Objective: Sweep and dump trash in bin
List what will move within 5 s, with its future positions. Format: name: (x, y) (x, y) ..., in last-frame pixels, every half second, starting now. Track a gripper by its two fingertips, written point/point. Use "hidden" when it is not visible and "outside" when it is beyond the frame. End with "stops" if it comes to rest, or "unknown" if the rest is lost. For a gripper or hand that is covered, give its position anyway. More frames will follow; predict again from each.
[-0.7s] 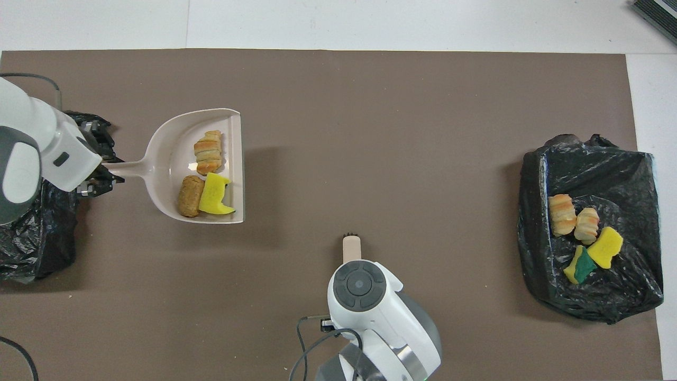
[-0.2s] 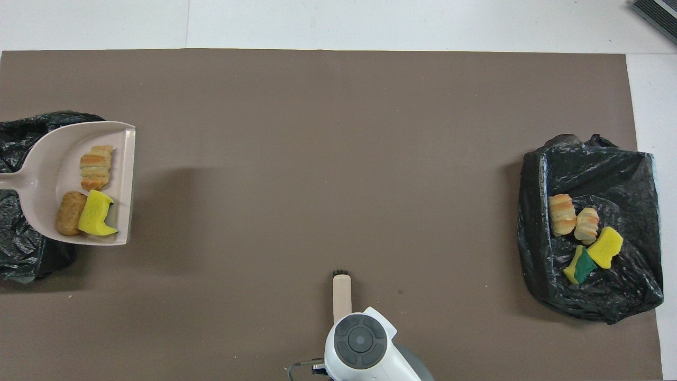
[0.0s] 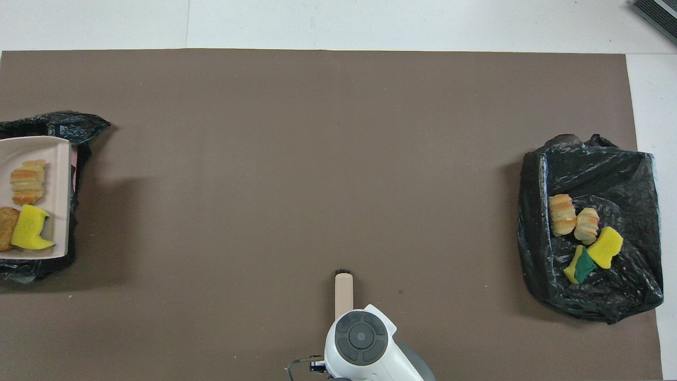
beige dustpan: (27, 198) (4, 201) hidden hidden hidden hidden hidden (22, 182) (74, 176) (120, 172) (197, 174)
striped bread piece: (29, 181) hidden hidden (8, 176) (8, 176) (8, 176) (8, 176) hidden hidden hidden hidden
yellow sponge piece: (32, 228) hidden hidden (2, 216) hidden (6, 224) (15, 226) (15, 226) (15, 226) (15, 226) hidden
robot's left gripper: outside outside outside outside outside outside outside outside outside (96, 215)/(84, 204) (216, 225)/(201, 219)
robot's right gripper: (355, 365)/(332, 367) (371, 325)/(330, 324) (457, 273)/(410, 265) (541, 226)/(483, 216) (610, 211)/(546, 199) (629, 209)/(565, 200) (630, 210)/(566, 202) (631, 210)/(566, 202) (642, 210)/(577, 199) stops

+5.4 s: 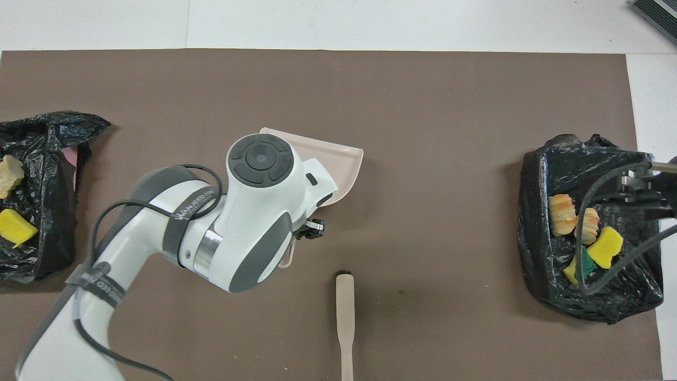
beige dustpan: (308, 183) (337, 189) (347, 192) stops
robot's left gripper: (301, 233)/(287, 230) (345, 234)/(332, 234) (355, 218)/(318, 219) (290, 168)/(250, 179) (215, 145)/(173, 151) (133, 141)/(85, 142) (77, 161)/(22, 161) (47, 182)/outside (43, 184)/outside (47, 187)/outside (46, 192)/outside

